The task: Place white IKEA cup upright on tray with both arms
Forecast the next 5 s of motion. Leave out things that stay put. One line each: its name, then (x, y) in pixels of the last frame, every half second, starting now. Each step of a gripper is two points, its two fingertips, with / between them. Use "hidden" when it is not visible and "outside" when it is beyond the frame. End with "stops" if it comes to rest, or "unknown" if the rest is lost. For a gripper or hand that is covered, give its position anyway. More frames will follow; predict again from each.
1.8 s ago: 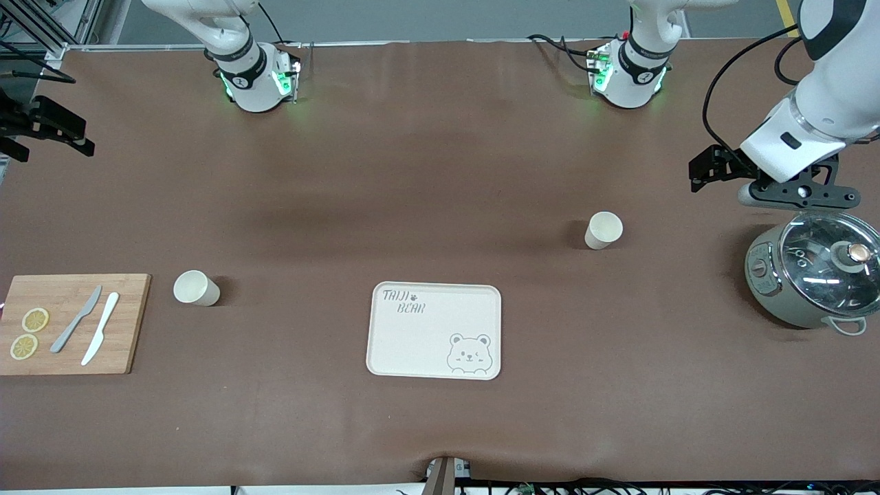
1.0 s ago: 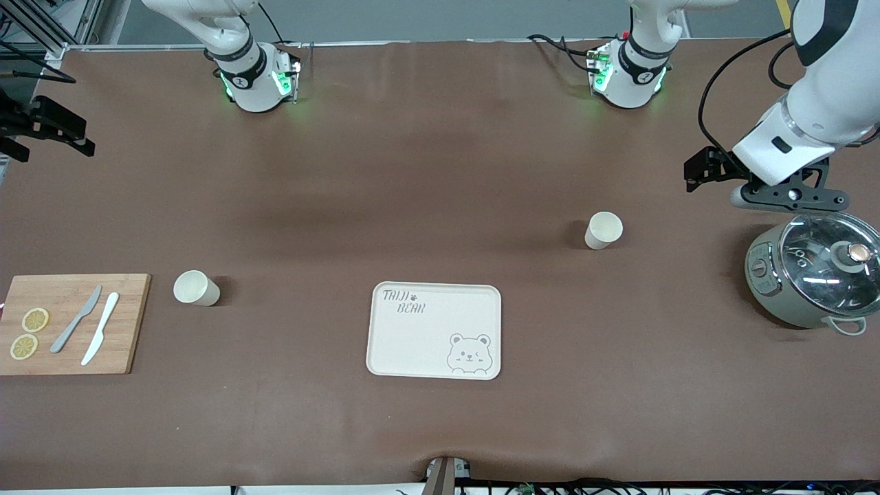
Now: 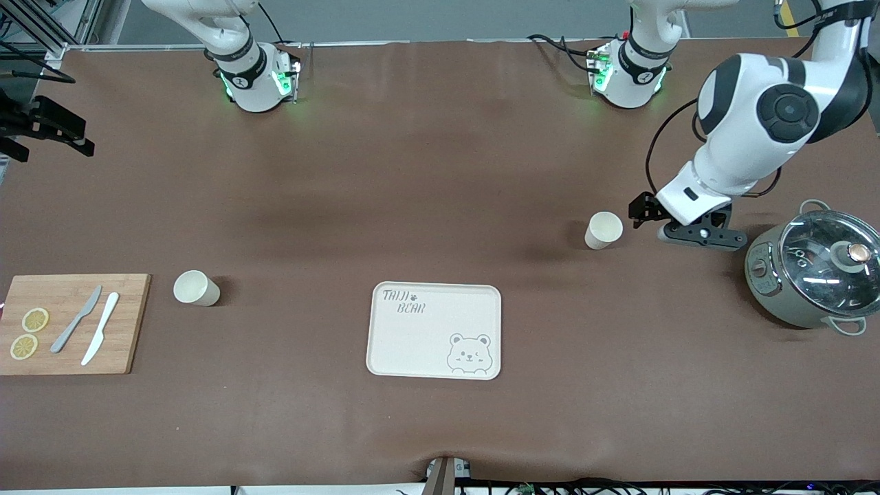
white cup: (604, 230) (604, 230) (604, 230) (603, 230) (603, 231) (600, 236) (594, 245) (589, 255) (556, 272) (521, 286) (490, 298)
robot's left gripper: (636, 225)/(682, 231) (620, 228)/(661, 234) (611, 226)/(649, 232) (602, 232)/(638, 237) (601, 236)/(630, 240) (613, 238)/(615, 238) (614, 243)/(616, 244) (603, 261)/(604, 261) (563, 283)/(565, 283) (523, 294)/(525, 294) (502, 302)/(504, 302)
robot's right gripper: (30, 156)/(91, 151) (30, 156)/(90, 151) (33, 159)/(93, 153) (34, 159)/(94, 153) (36, 160)/(95, 154) (36, 160)/(96, 155) (37, 161)/(96, 155) (38, 169)/(93, 166) (63, 194)/(114, 190) (82, 234)/(130, 231) (110, 267)/(153, 266)

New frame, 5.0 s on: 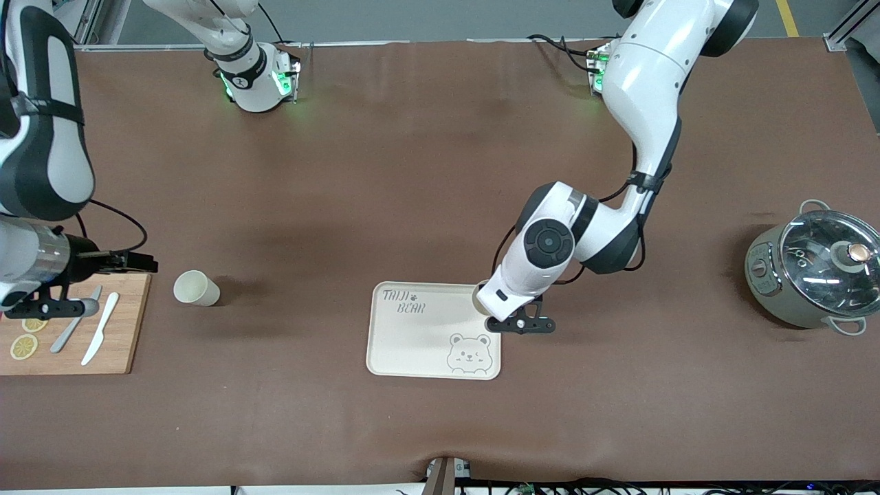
white cup: (488, 298) (473, 305) (471, 309) stops
white cup: (197, 289) (197, 289) (197, 289) (197, 289) (196, 289) (195, 290) (194, 294) (225, 300) (274, 308) (323, 315) (368, 312)
robot's left gripper: (501, 303)/(502, 303) (484, 311)/(485, 312) (482, 315)/(483, 315) (481, 316)/(483, 316) (481, 316)/(482, 316) (471, 316)/(494, 317) (463, 314)/(500, 316) (470, 305)/(510, 306) (493, 298)/(537, 299) (574, 283)/(624, 287) (642, 286)/(693, 292)
robot's right gripper: (111, 269)/(155, 268) (138, 285)/(177, 284) (144, 287)/(181, 289) (158, 289)/(185, 290) (180, 291)/(182, 291) (180, 291)/(182, 291) (175, 293)/(177, 293) (189, 303)/(190, 303) (255, 310)/(256, 311) (309, 308)/(311, 308) (365, 303)/(366, 304)

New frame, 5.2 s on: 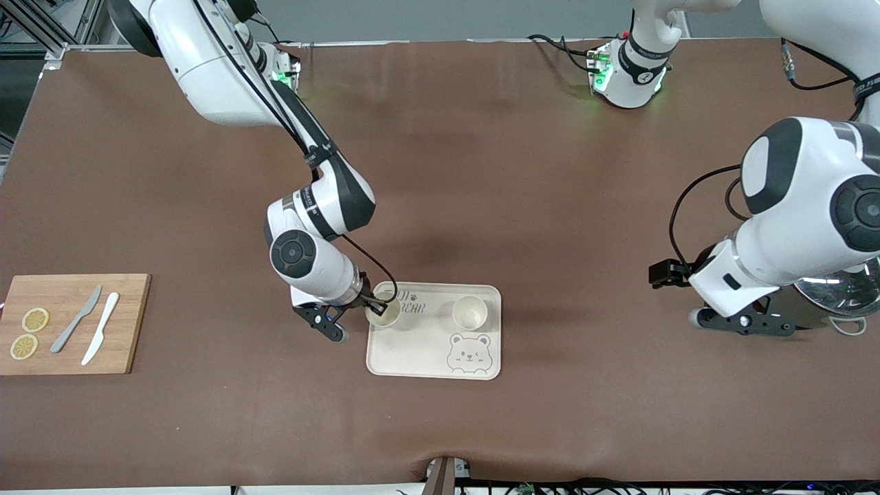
robot's left gripper: (656, 284)/(707, 289) (685, 254)/(737, 259) (708, 231)/(762, 237) (720, 223)/(774, 229) (722, 219)/(775, 224) (728, 213)/(783, 216) (735, 194)/(793, 197) (734, 192)/(792, 196) (734, 193)/(792, 196) (727, 183)/(783, 186) (725, 183)/(781, 186)
robot's right gripper: (374, 303)/(375, 303) (381, 306)/(382, 307) (374, 302)/(388, 312) (357, 294)/(388, 313) (317, 288)/(351, 312) (252, 275)/(291, 298) (181, 254)/(227, 270) (114, 217)/(169, 219) (71, 178)/(131, 171) (35, 160)/(97, 152) (35, 161)/(96, 153)

